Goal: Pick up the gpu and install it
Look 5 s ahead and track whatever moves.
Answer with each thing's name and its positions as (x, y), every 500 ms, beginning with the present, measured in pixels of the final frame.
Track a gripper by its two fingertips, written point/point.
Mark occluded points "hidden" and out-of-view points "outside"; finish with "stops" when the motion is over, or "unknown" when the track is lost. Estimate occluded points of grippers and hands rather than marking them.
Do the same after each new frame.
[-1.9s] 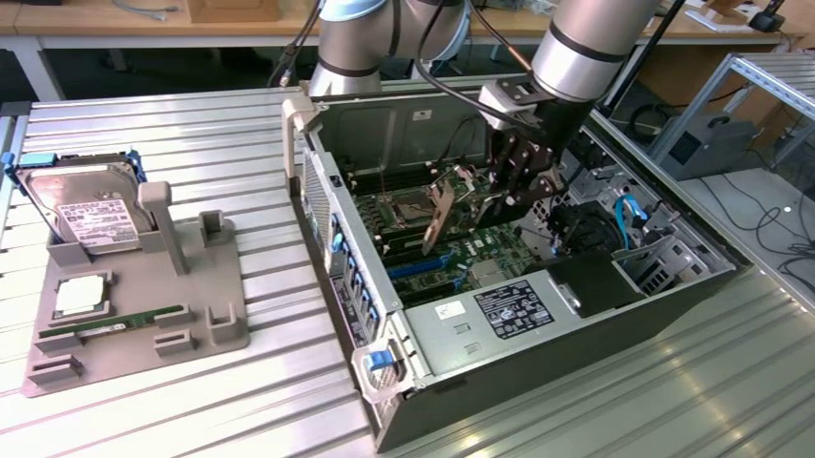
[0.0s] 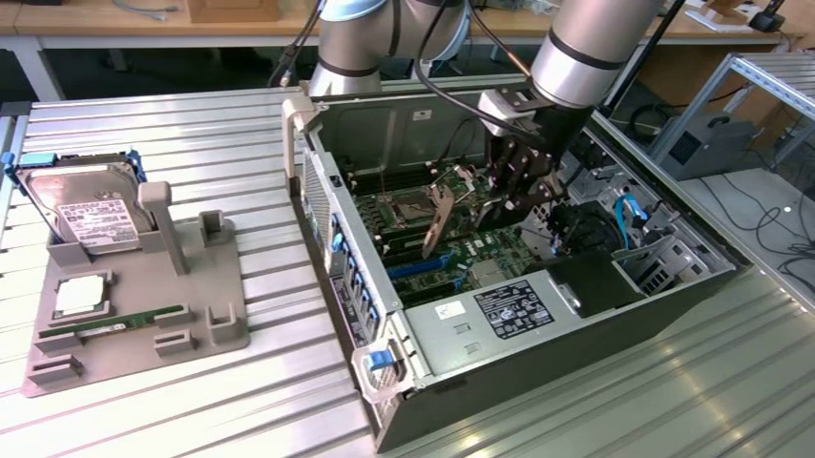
graphics card with metal bracket: (489, 216) (489, 217) (489, 218) (489, 219) (488, 221) (486, 222) (483, 223) (481, 224) (471, 226) (460, 227) (449, 229)
gripper: (492, 204)/(499, 214) (492, 205)/(499, 215) (492, 206)/(499, 216) (492, 207)/(499, 217) (492, 208)/(499, 218) (491, 210)/(499, 219) (490, 210)/(497, 220) (484, 212)/(491, 222) (475, 214)/(482, 224) (469, 215)/(476, 225) (453, 219)/(459, 230)

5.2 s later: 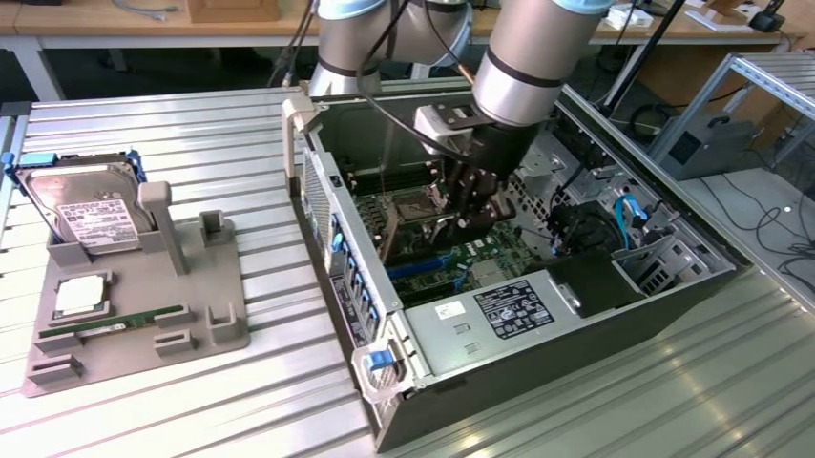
graphics card with metal bracket: (444, 230) (440, 232) (436, 234) (432, 235) (429, 237) (426, 238) (424, 239) (421, 241) stops
gripper: (448, 221)/(454, 231) (439, 223)/(445, 234) (443, 222)/(450, 233) (438, 225)/(444, 235) (434, 228)/(440, 239) (432, 229)/(438, 240) (428, 229)/(434, 240) stops

